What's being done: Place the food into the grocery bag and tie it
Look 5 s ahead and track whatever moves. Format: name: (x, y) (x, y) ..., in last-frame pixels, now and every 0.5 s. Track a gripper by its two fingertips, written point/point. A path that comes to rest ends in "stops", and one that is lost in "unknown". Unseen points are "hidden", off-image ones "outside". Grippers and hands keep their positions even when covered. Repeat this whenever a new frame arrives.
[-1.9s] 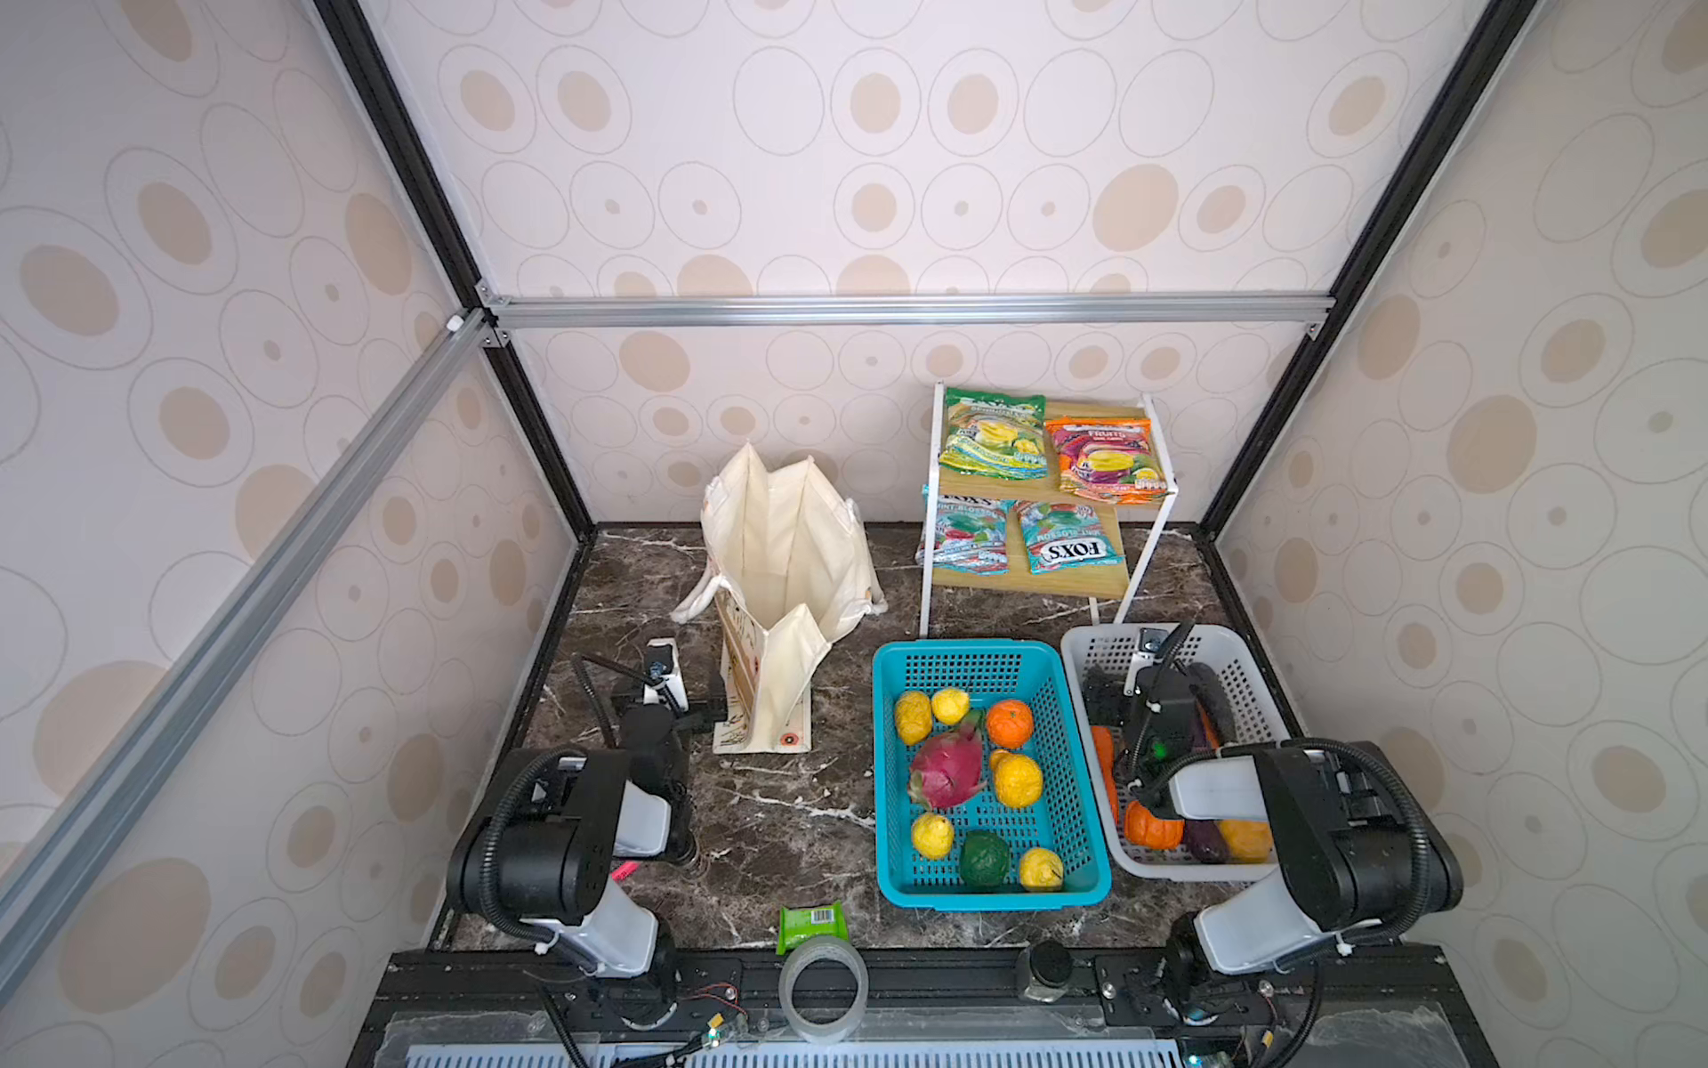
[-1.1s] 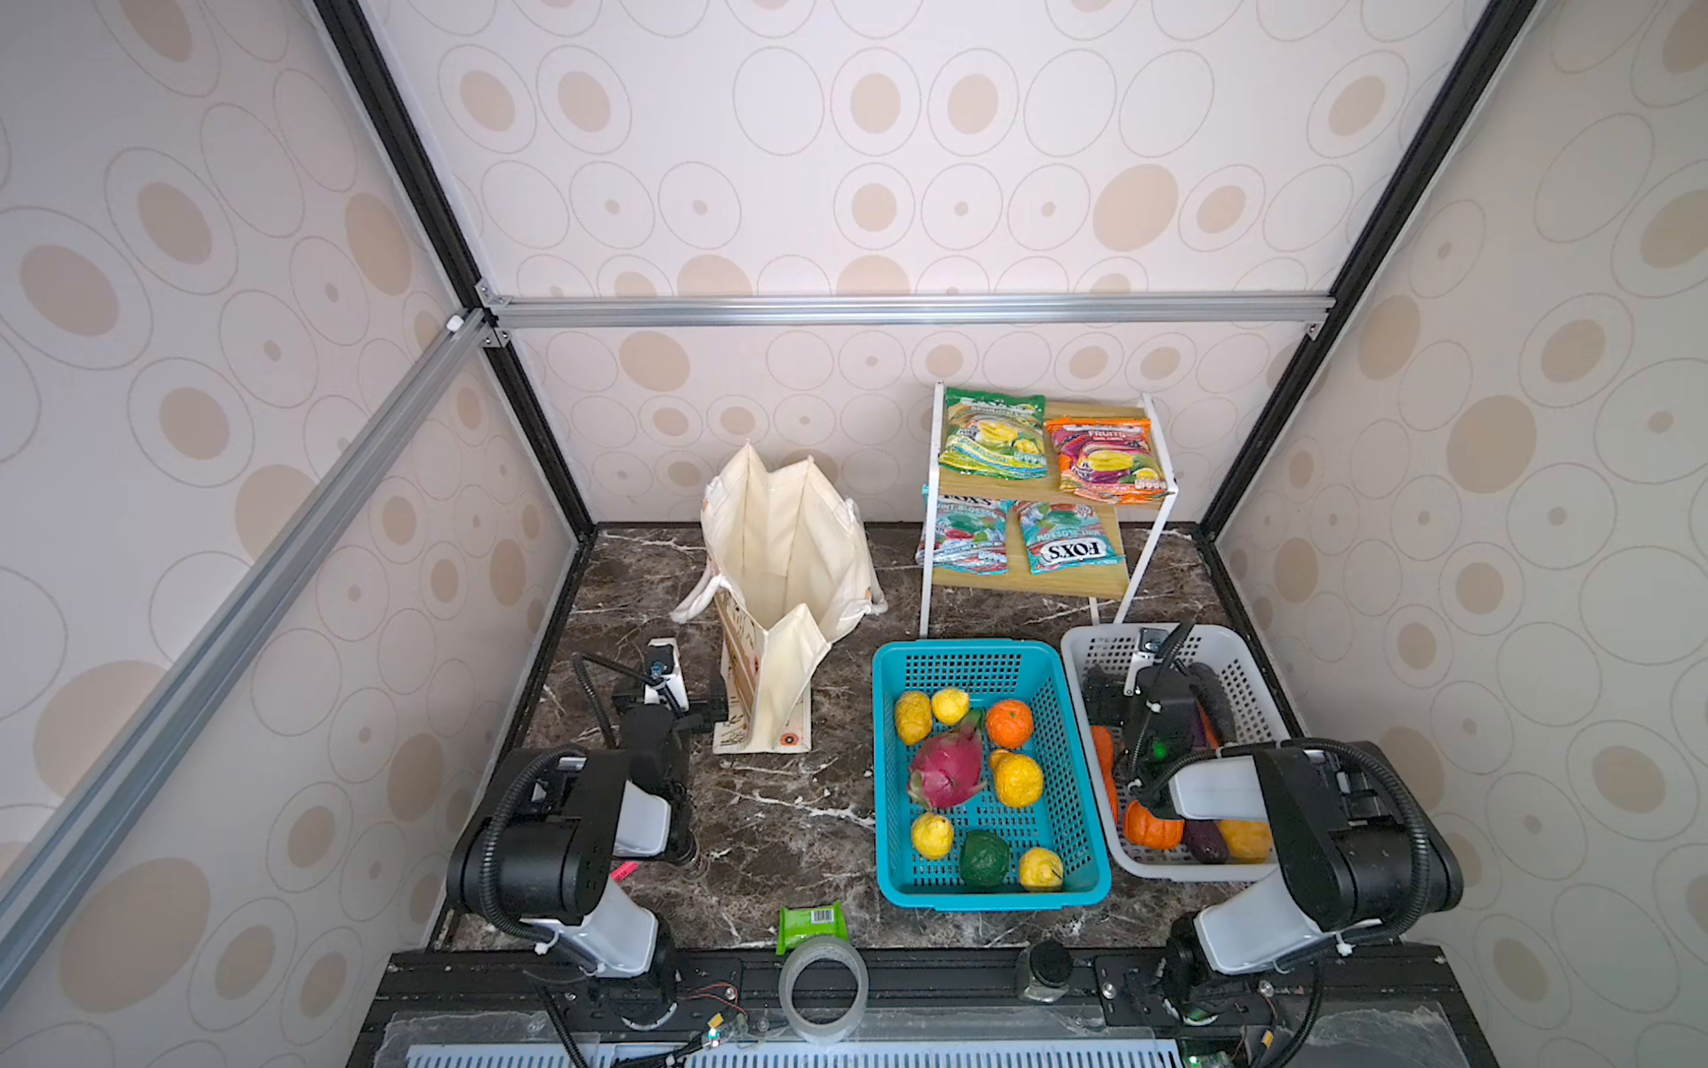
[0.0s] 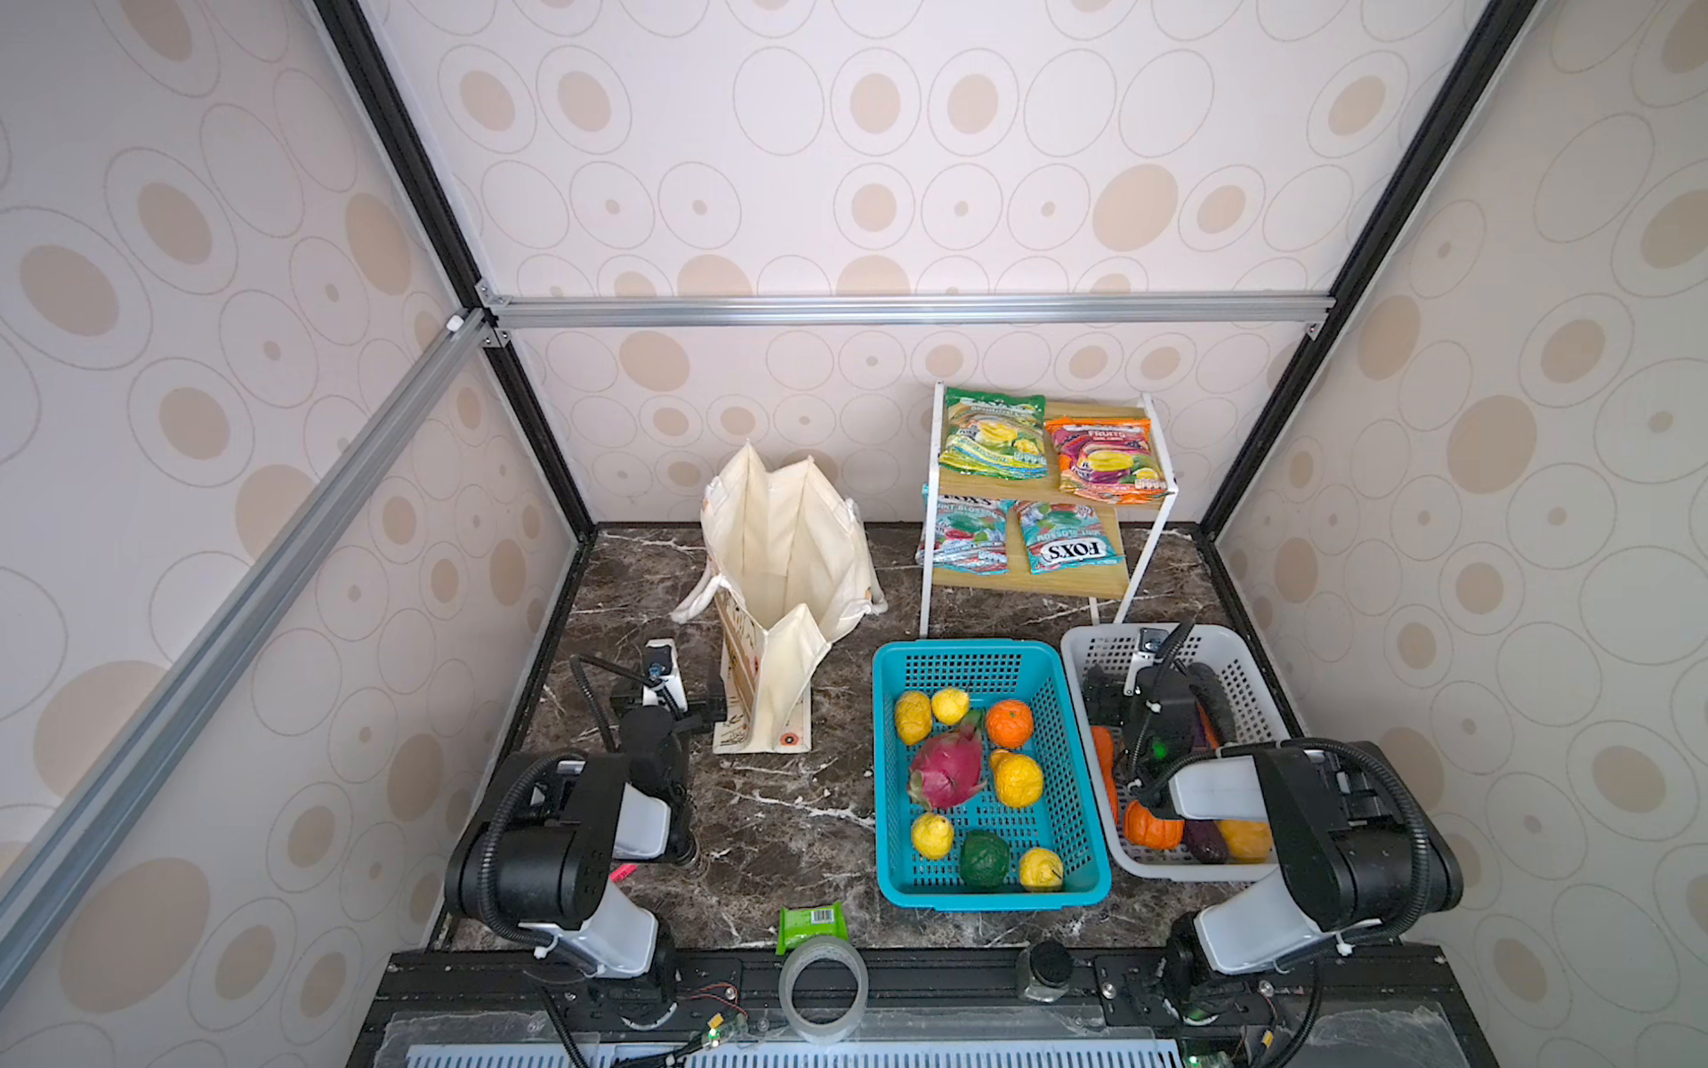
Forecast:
robot's left gripper: (643, 666)/(710, 660) (580, 661)/(651, 634) (588, 558)/(662, 538) (740, 496)/(819, 498) (833, 549)/(890, 570) (854, 561)/(886, 573) (868, 576)/(869, 576) (853, 566)/(892, 578) (870, 581)/(871, 581) (868, 598)/(890, 602) (767, 511)/(830, 514)
robot's right gripper: (1098, 667)/(1163, 675) (1115, 630)/(1185, 639) (1071, 608)/(1130, 608) (986, 620)/(1033, 600) (988, 624)/(1038, 607) (989, 627)/(1042, 612) (991, 630)/(1045, 615) (991, 630)/(1044, 615) (990, 628)/(1044, 615) (966, 629)/(1018, 614) (910, 629)/(960, 610)

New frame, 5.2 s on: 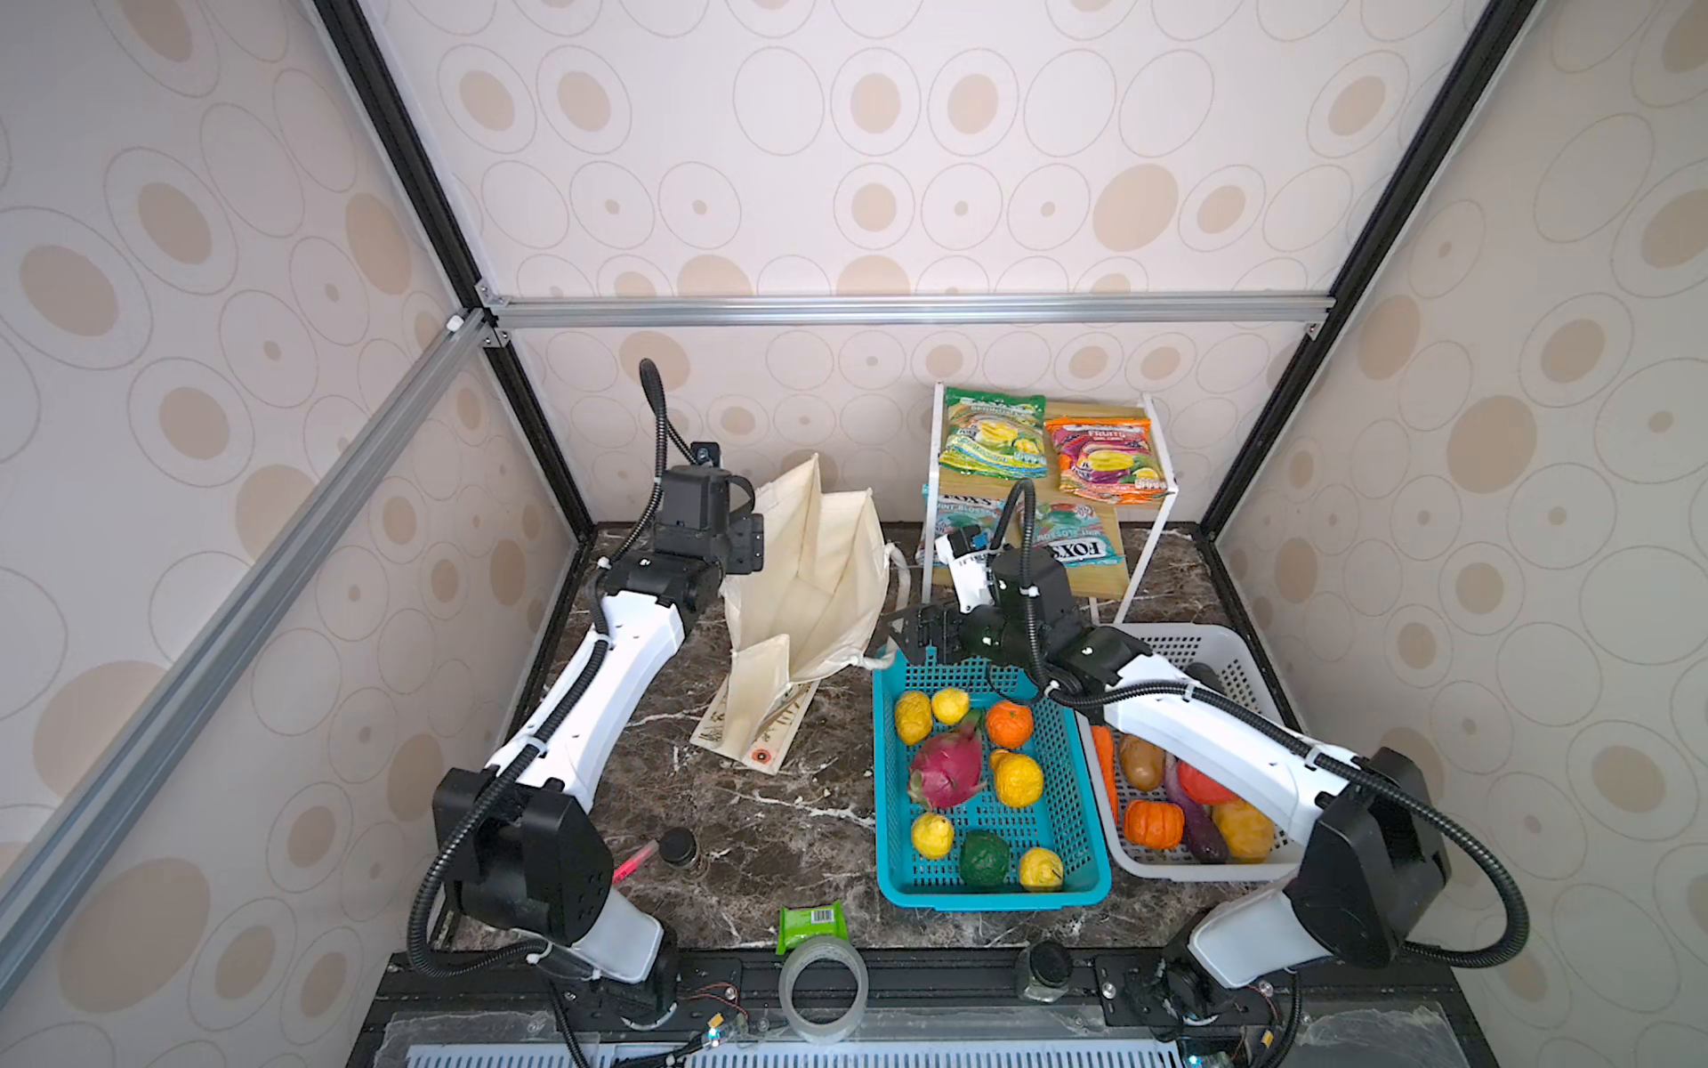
cream canvas grocery bag: (803, 603) (803, 609) (800, 626) (797, 644) (794, 656) stops
robot's left gripper: (695, 527)/(755, 526) (741, 556)/(742, 556) (751, 560)/(751, 560) (653, 584)/(654, 584) (693, 621)/(693, 621) (710, 618)/(710, 618) (704, 626)/(704, 626) (711, 631)/(711, 631) stops
robot's right gripper: (884, 620)/(935, 606) (847, 624)/(901, 619) (857, 623)/(869, 622) (915, 618)/(915, 618) (910, 642)/(910, 642) (891, 638)/(899, 636) (897, 636)/(899, 636) (886, 645)/(890, 644) (925, 643)/(991, 635) (944, 745)/(1008, 749) (924, 756)/(989, 765)

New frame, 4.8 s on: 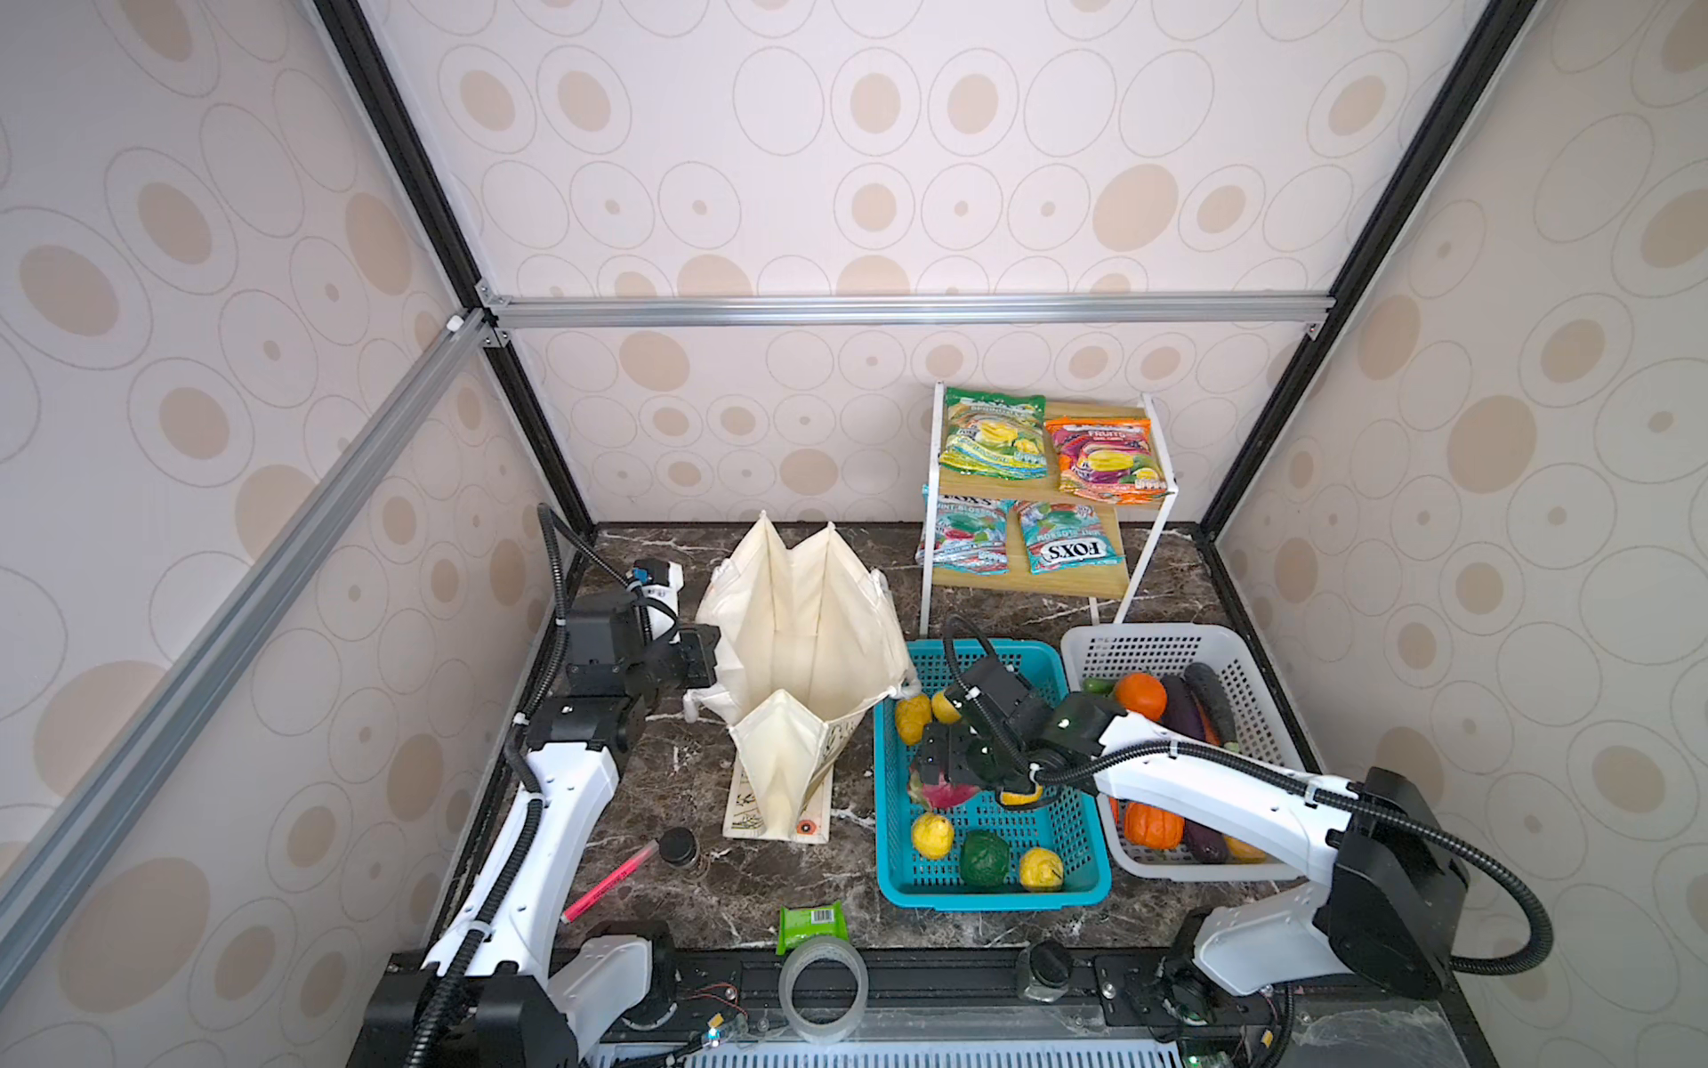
pink dragon fruit: (947, 766) (945, 766) (935, 755) (943, 742) (951, 637) (820, 618) (796, 664) (804, 685) stops
robot's left gripper: (719, 632)/(719, 632) (716, 633)/(716, 633) (714, 634)/(714, 634) (713, 634)/(713, 634) (714, 634)/(714, 634) (718, 631)/(719, 631) (721, 625)/(721, 625) (702, 620)/(702, 620) (679, 632)/(679, 632) stops
robot's right gripper: (919, 759)/(984, 768) (913, 759)/(977, 767) (903, 749)/(964, 751) (915, 739)/(971, 739) (941, 666)/(998, 652) (798, 622)/(847, 595) (770, 691)/(814, 666) (793, 702)/(836, 676) (803, 706)/(849, 677) (782, 701)/(838, 668) (790, 637)/(854, 604)

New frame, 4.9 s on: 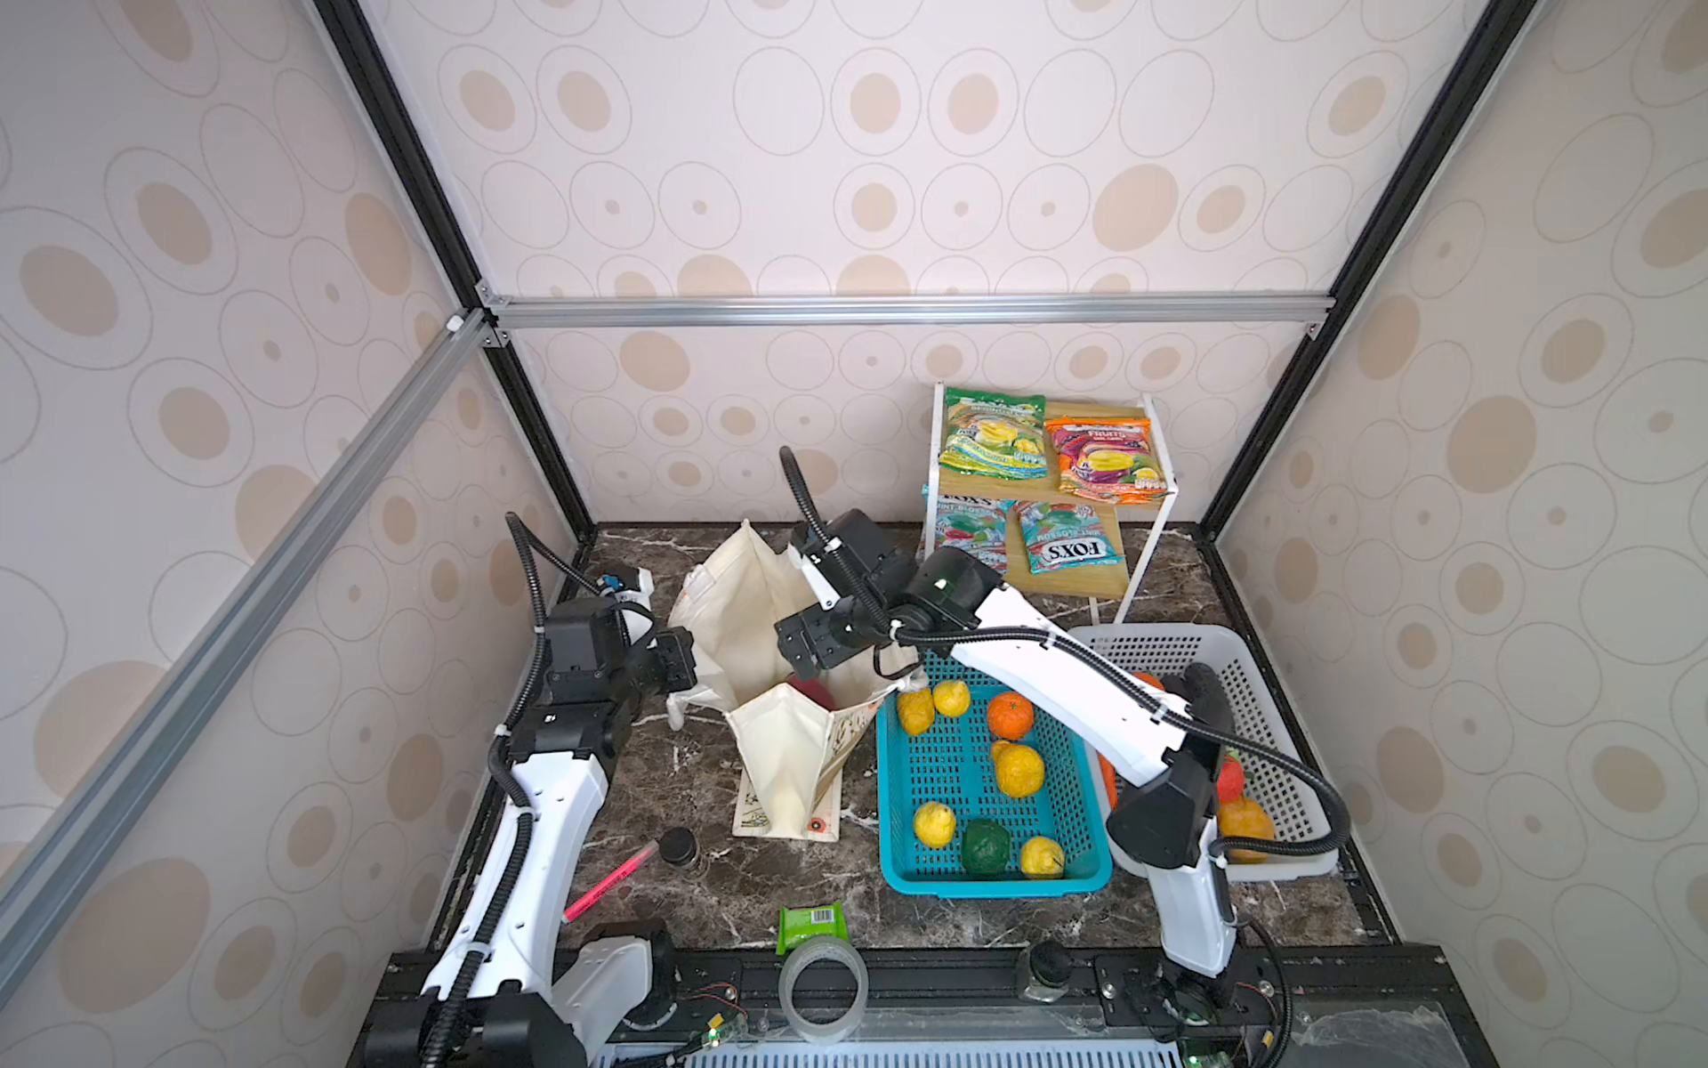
round yellow-orange fruit: (1017, 772) (1017, 772) hidden (1017, 772) (1010, 773) (999, 777) (998, 777) (998, 777) (962, 723) (907, 642) (840, 597)
robot's right gripper: (783, 649)/(845, 615) (921, 658)/(994, 628) (996, 753)/(1066, 735) (986, 746)/(1055, 733) (979, 767)/(1040, 754) (970, 774)/(1027, 759) (968, 773)/(1020, 761) (973, 775)/(1017, 766) (976, 742)/(1020, 735) (951, 648)/(995, 639) (804, 609)/(847, 591)

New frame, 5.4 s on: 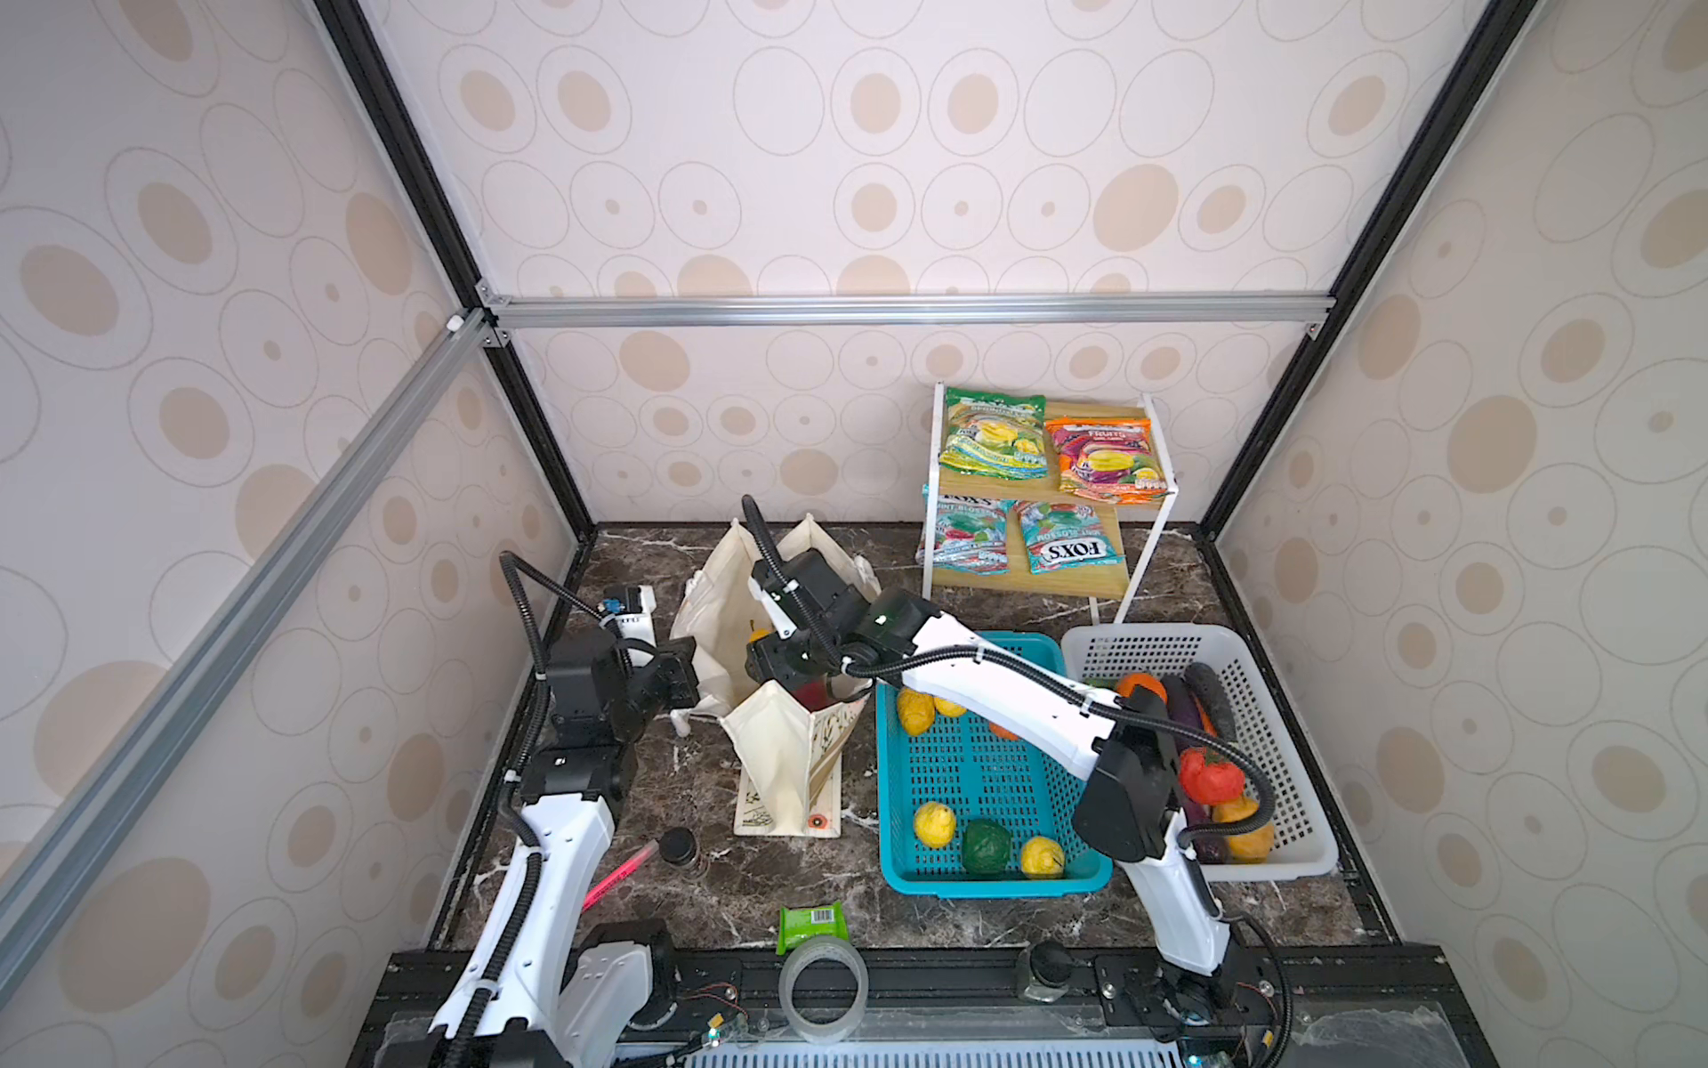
robot's right gripper: (749, 668)/(787, 649) (757, 709)/(797, 689) (749, 712)/(806, 682) (754, 638)/(821, 602) (880, 618)/(956, 578) (1001, 671)/(1080, 659) (980, 747)/(1041, 742) (930, 784)/(979, 777) (902, 815)/(943, 803) (915, 815)/(948, 805) (918, 808)/(958, 791)

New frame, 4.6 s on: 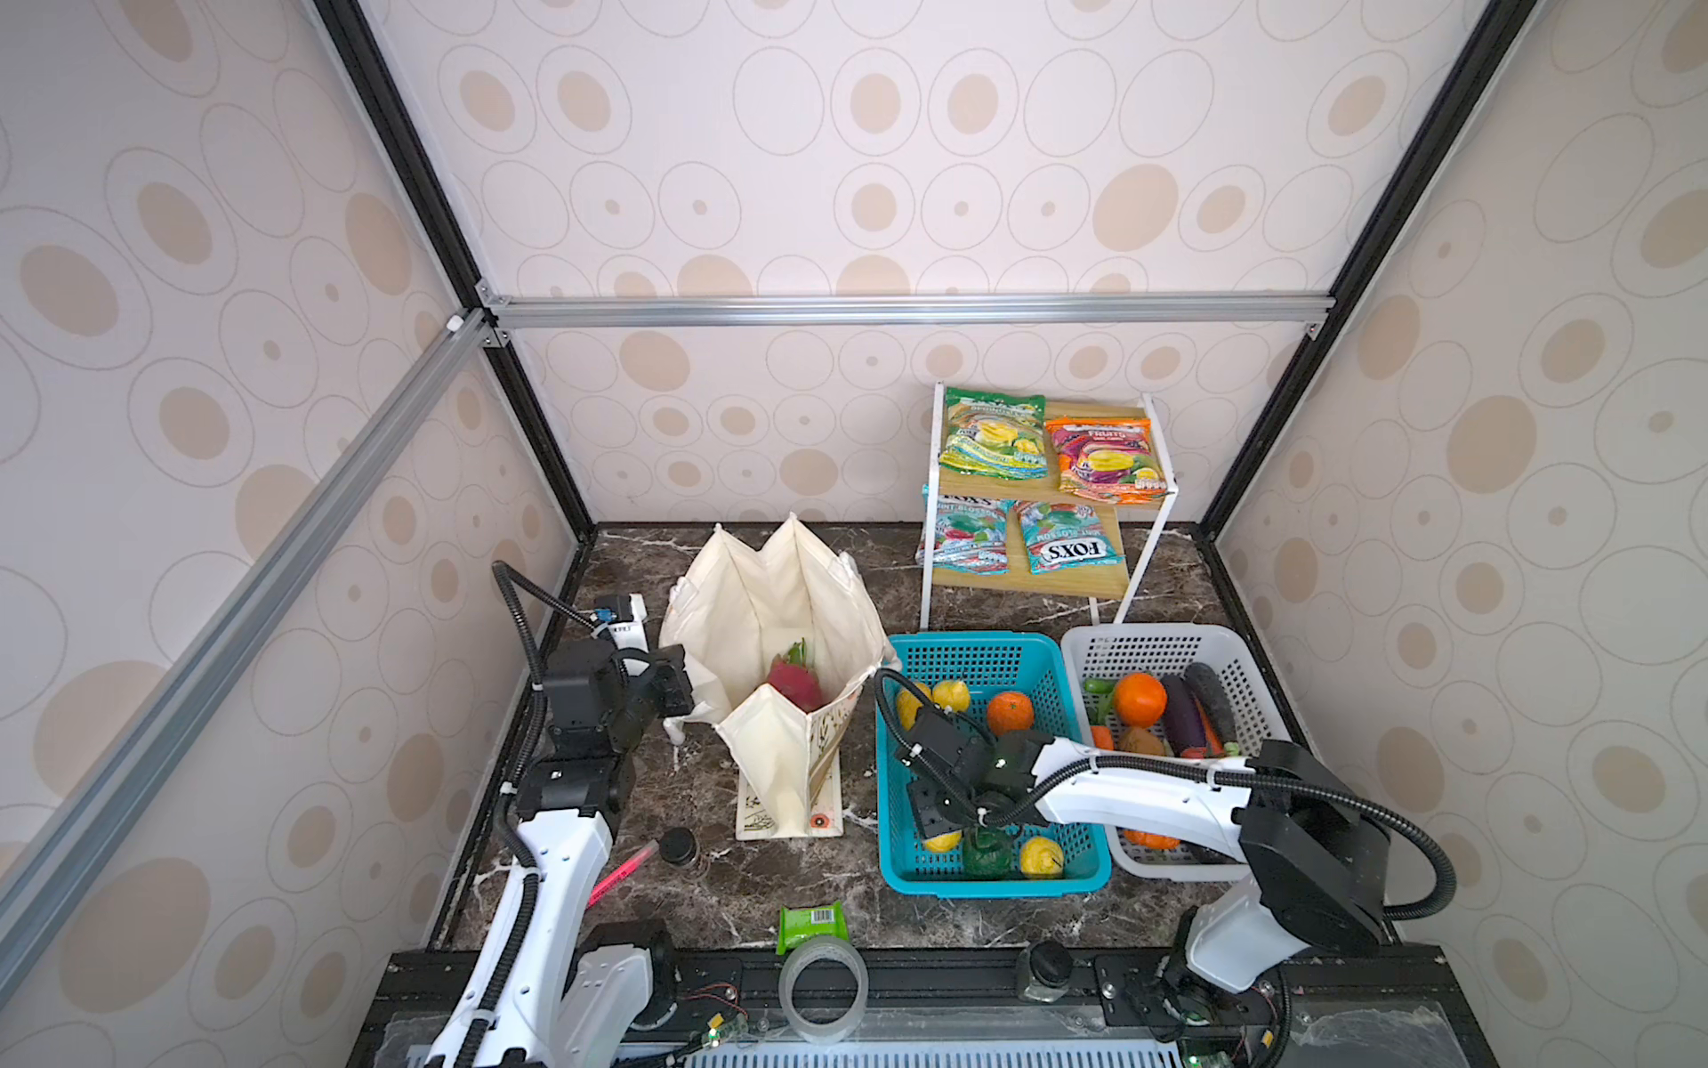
yellow lemon: (939, 830) (942, 830) hidden hidden hidden (865, 617) hidden hidden hidden hidden hidden
robot's right gripper: (916, 810)/(950, 800) (920, 813)/(962, 795) (917, 833)/(964, 811) (920, 830)/(956, 815) (927, 775)/(964, 761) (845, 626)/(885, 608) (742, 661)/(776, 643) (749, 690)/(793, 667) (726, 675)/(788, 638) (811, 614)/(878, 590) (847, 641)/(847, 641)

